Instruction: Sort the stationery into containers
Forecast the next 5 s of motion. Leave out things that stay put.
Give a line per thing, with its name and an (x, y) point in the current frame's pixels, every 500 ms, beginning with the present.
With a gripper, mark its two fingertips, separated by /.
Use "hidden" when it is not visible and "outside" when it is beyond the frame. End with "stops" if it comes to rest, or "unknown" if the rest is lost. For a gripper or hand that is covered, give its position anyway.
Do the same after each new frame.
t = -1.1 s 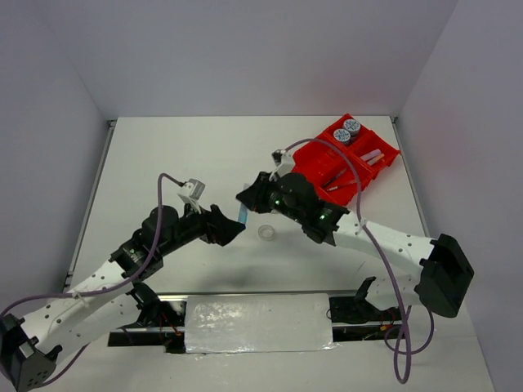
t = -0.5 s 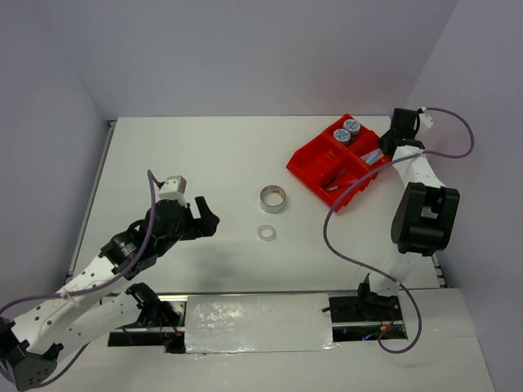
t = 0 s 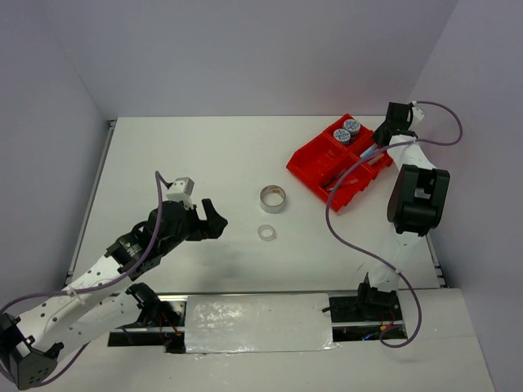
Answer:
light blue highlighter: (370, 149) (376, 160) stops
large tape roll: (273, 199) (273, 199) (272, 201) (270, 202) (270, 192) (294, 160) (316, 144) (313, 162) hidden hidden (313, 164)
robot's left gripper: (200, 221)/(225, 220) (199, 220)/(225, 218) (153, 211)/(184, 206) (136, 223)/(168, 221) (138, 217)/(170, 214) stops
robot's right gripper: (378, 138)/(384, 144) (355, 131)/(371, 142) (244, 181)/(257, 176) (254, 202)/(265, 198) (257, 199)/(257, 199) (292, 151)/(292, 151) (305, 141)/(305, 141) (304, 153)/(310, 153) (277, 167)/(289, 164) (247, 234)/(256, 228) (253, 240)/(262, 234)

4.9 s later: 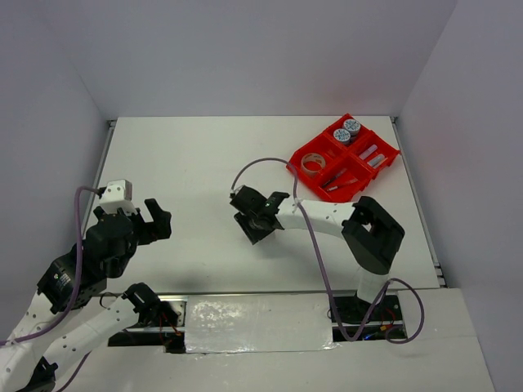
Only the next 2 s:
robot's right gripper: (253, 240)/(262, 234) (257, 235)/(257, 235) (289, 152)/(289, 152) (303, 154)/(305, 154) (300, 155)/(311, 155)

